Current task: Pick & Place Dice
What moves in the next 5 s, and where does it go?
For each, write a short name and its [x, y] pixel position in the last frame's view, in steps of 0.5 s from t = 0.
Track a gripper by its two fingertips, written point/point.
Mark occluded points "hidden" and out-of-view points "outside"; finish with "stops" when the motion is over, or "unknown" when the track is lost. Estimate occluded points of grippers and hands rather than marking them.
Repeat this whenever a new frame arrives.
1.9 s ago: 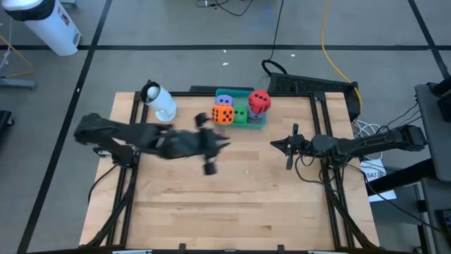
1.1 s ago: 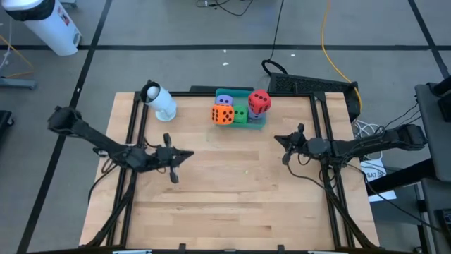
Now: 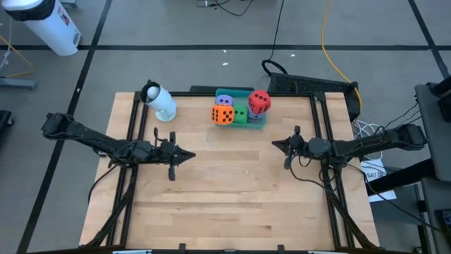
robot's right gripper: [272, 142]/[272, 142] [282, 131]/[283, 130] [276, 131]/[282, 127] [271, 135]/[277, 131] [272, 135]/[279, 130] [272, 135]/[279, 130] [274, 135]/[277, 132] [272, 134]/[273, 132] [263, 132]/[264, 130] [256, 121]/[258, 119] [253, 122]/[260, 117]

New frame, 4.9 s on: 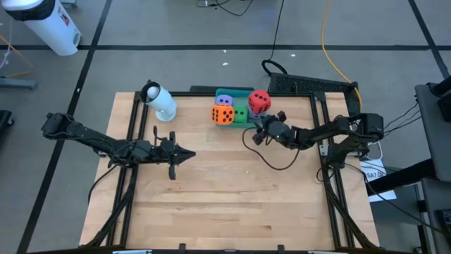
robot's right gripper: [254, 122]/[260, 117] [248, 140]/[252, 132] [264, 163]/[264, 158] [264, 160]/[264, 157] [264, 160]/[264, 158] [263, 159]/[263, 159] [263, 156]/[263, 155] [262, 162]/[263, 154] [249, 177]/[249, 167] [247, 175]/[248, 165] [246, 174]/[247, 166]

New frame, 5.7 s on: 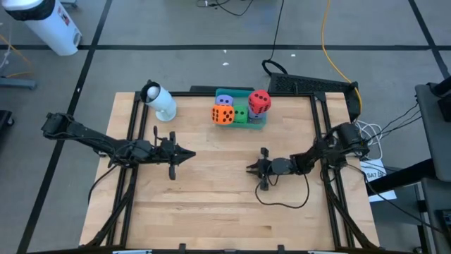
tiny light green die: [247, 170] [249, 126] [251, 121] [251, 121] [250, 124] [249, 124] [249, 122] [249, 120] [248, 118] stops
robot's left gripper: [196, 153]/[196, 154] [196, 153]/[196, 154] [196, 153]/[196, 155] [196, 153]/[196, 155] [196, 153]/[196, 155] [196, 154]/[196, 155] [225, 142]/[225, 143] [246, 127]/[246, 128] [249, 126]/[249, 126] [248, 118]/[248, 119] [249, 118]/[249, 119]
robot's right gripper: [246, 170]/[246, 169] [249, 126]/[250, 124] [252, 119]/[254, 118] [252, 122]/[256, 118] [250, 124]/[256, 117] [247, 125]/[252, 118] [248, 121]/[252, 114] [247, 119]/[251, 111] [246, 117]/[250, 110] stops

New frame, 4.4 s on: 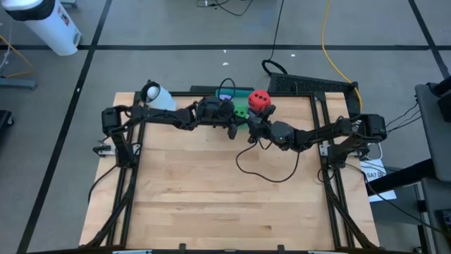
robot's left gripper: [248, 121]/[248, 121] [249, 119]/[249, 119] [244, 118]/[244, 118] [247, 128]/[247, 129] [248, 124]/[248, 125] [246, 115]/[246, 115] [247, 108]/[247, 109] [215, 120]/[215, 120] [195, 131]/[195, 131] [178, 135]/[178, 135] [180, 145]/[180, 145]
robot's right gripper: [244, 116]/[249, 108] [245, 114]/[250, 107] [249, 115]/[252, 107] [246, 114]/[249, 107] [244, 116]/[247, 108] [243, 115]/[246, 108] [247, 111]/[253, 103] [257, 138]/[259, 128] [276, 137]/[276, 136] [277, 130]/[277, 130] [278, 135]/[278, 135]

